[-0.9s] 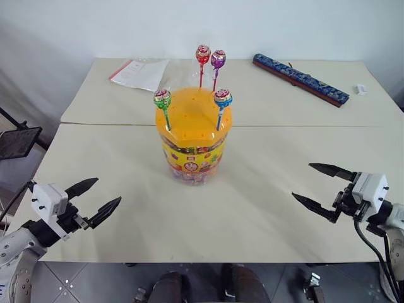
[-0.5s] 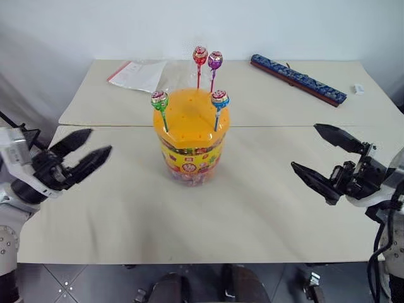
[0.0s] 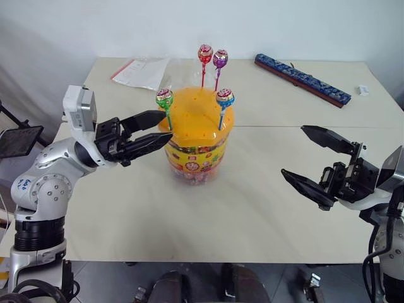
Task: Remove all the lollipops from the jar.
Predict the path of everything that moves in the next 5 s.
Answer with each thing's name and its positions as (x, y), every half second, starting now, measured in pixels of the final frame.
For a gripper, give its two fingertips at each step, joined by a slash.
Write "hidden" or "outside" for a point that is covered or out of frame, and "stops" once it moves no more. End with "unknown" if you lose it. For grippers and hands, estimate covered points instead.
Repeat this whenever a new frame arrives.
green lollipop: (165, 105) (172, 104) (173, 104) (172, 102) (136, 117) (98, 164) (96, 196) (93, 198) (90, 200) (95, 203) (90, 206)
blue lollipop: (225, 105) (229, 105) (230, 105) (230, 105) (225, 106) (222, 106) (220, 106) (216, 105) (213, 105) (283, 87) (316, 162)
purple lollipop: (220, 66) (225, 66) (226, 67) (225, 67) (218, 66) (216, 66) (217, 66) (212, 66) (209, 66) (221, 67) (211, 67)
red lollipop: (205, 61) (210, 61) (210, 61) (209, 61) (203, 62) (200, 62) (200, 61) (196, 60) (192, 60) (204, 62) (195, 62)
left gripper: (166, 114)/(173, 134) (165, 83)/(167, 85) (151, 108)/(156, 117) (165, 115)/(169, 121) (141, 125)/(143, 128) (100, 168)/(103, 170) (86, 177)/(98, 186) (92, 139)/(104, 159) (105, 122)/(113, 145) (139, 135)/(146, 171) (156, 153)/(159, 193)
right gripper: (301, 127)/(281, 170) (298, 122)/(276, 165) (286, 127)/(271, 171) (283, 133)/(269, 176) (281, 140)/(269, 186) (266, 159)/(263, 205) (259, 155)/(257, 196) (231, 121)/(220, 160) (203, 115)/(197, 131) (265, 102)/(265, 106) (316, 169)/(314, 173)

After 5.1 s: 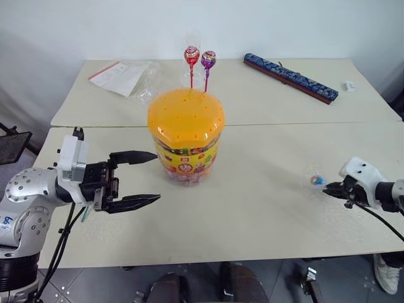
blue lollipop: (319, 182) (306, 175) (293, 168) (288, 165) (289, 164) (288, 163) (288, 163) (290, 165) (289, 165) (291, 165) (285, 162)
purple lollipop: (208, 67) (206, 66) (205, 66) (206, 60) (238, 79) (309, 148) (337, 176) hidden hidden (341, 177) (335, 172)
red lollipop: (192, 62) (190, 62) (188, 61) (190, 60) (190, 59) (186, 60) (186, 60) (190, 59) (190, 60) (283, 8) (356, 174)
left gripper: (158, 156)/(161, 196) (143, 140)/(150, 173) (127, 124)/(138, 149) (119, 113)/(133, 135) (126, 117)/(138, 142) (146, 136)/(155, 168) (141, 130)/(150, 159) (124, 111)/(137, 130) (119, 103)/(133, 119) (145, 124)/(153, 153) (169, 158)/(173, 197)
right gripper: (325, 186)/(323, 191) (277, 139)/(272, 148) (228, 93)/(221, 104) (207, 70)/(201, 79) (236, 89)/(234, 93) (313, 151)/(310, 156) (304, 139)/(298, 151) (215, 78)/(208, 90) (182, 70)/(180, 75) (267, 16)/(266, 20) (351, 178)/(348, 181)

